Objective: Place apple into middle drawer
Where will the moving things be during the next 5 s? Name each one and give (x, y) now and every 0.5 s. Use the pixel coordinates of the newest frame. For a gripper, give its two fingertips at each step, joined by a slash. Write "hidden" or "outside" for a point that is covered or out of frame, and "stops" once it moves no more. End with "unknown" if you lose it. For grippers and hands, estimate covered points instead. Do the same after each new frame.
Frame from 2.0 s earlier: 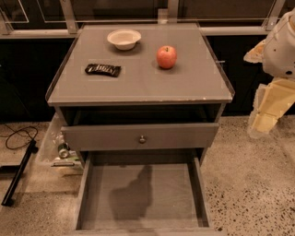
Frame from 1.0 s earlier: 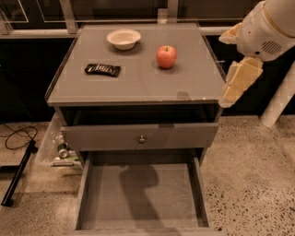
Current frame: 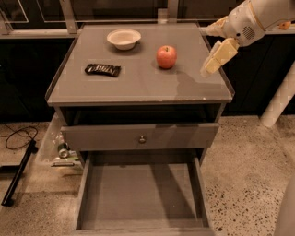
robot gripper: (204, 74)/(202, 30) (201, 73)/(200, 30) (197, 68)/(199, 30) (191, 62)/(198, 31) (184, 60)/(199, 32) (176, 60)/(196, 34) (169, 62)/(189, 37) (164, 63)/(183, 38) (161, 61)/(180, 35) (161, 62)/(179, 37) (161, 65)/(178, 40)

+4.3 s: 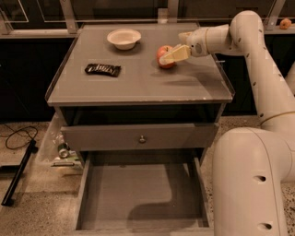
red apple: (166, 57) (166, 57) (166, 57) (166, 57) (166, 57) (167, 56) (169, 54) (175, 52) (187, 56) (201, 66) (213, 83)
robot gripper: (160, 61)/(179, 36) (161, 64)/(178, 39) (161, 62)/(174, 42) (161, 58)/(169, 45) (161, 58)/(169, 45) (161, 57)/(170, 44) (163, 56)/(172, 41) (169, 54)/(178, 37) (180, 60)/(191, 40) (193, 72)/(205, 49) (205, 90)/(218, 66)

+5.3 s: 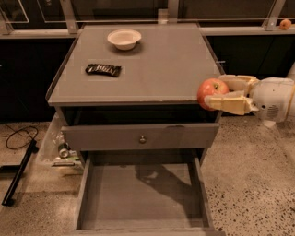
red apple: (213, 94) (210, 102) (203, 122) (195, 149) (186, 164) (187, 163) (181, 168) (171, 175) (160, 183) (158, 181) (155, 178)
robot gripper: (206, 101)/(218, 79) (203, 109)/(215, 87) (196, 130)/(208, 108) (188, 157)/(199, 135) (178, 173)/(188, 149) (179, 173)/(189, 149) (173, 177)/(183, 153) (164, 184)/(173, 163) (154, 191)/(163, 172) (152, 189)/(160, 170) (150, 187)/(158, 168)

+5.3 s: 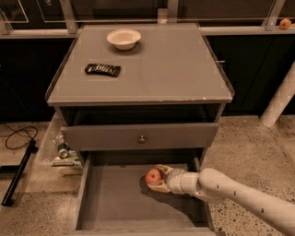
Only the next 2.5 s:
red apple: (153, 177) (153, 180) (153, 181) (153, 181) (153, 181) (152, 184)
robot gripper: (148, 185)/(156, 166) (148, 188)/(155, 169) (147, 189)/(154, 170) (147, 189)/(153, 170) (147, 189)/(153, 170) (148, 201)/(159, 165)

